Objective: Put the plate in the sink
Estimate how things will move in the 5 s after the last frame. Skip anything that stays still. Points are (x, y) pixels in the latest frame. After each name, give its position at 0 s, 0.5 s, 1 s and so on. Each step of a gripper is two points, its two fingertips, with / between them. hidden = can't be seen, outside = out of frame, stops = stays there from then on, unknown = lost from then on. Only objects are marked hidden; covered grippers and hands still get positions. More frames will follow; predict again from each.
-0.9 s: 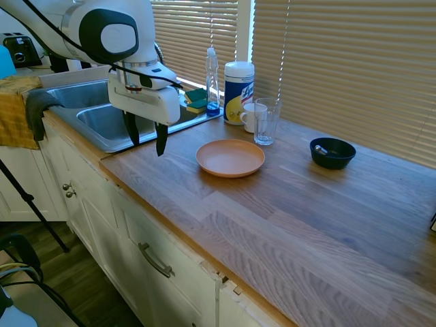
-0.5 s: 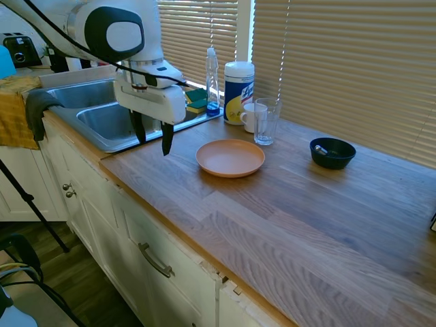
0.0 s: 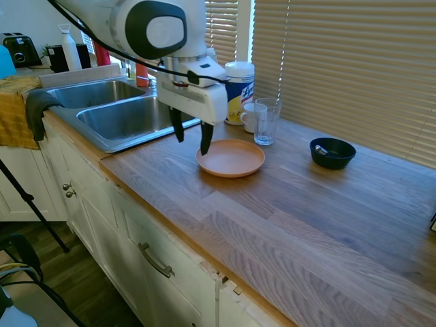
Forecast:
peach plate: (230, 158) (230, 158) (230, 158) (230, 158) (223, 155) (217, 154) (213, 150) (198, 133) (164, 100) (146, 102) (128, 105)
gripper: (214, 152)/(192, 141) (258, 159)/(234, 144) (269, 172)/(244, 157) (261, 169)/(236, 155) (252, 167)/(238, 157) (249, 166)/(236, 157) (239, 159)/(239, 158) (226, 136)/(226, 136) (184, 100)/(184, 100) (164, 96)/(164, 96) (150, 105)/(150, 105)

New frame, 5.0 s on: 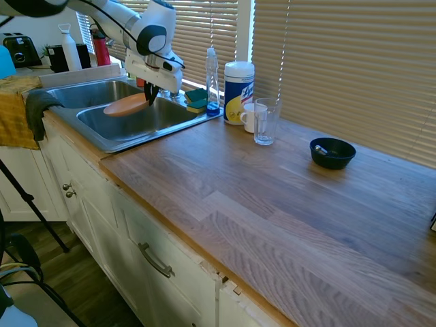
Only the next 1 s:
gripper: (150, 105)/(150, 105) (149, 131)/(149, 131) (151, 137)/(151, 137)

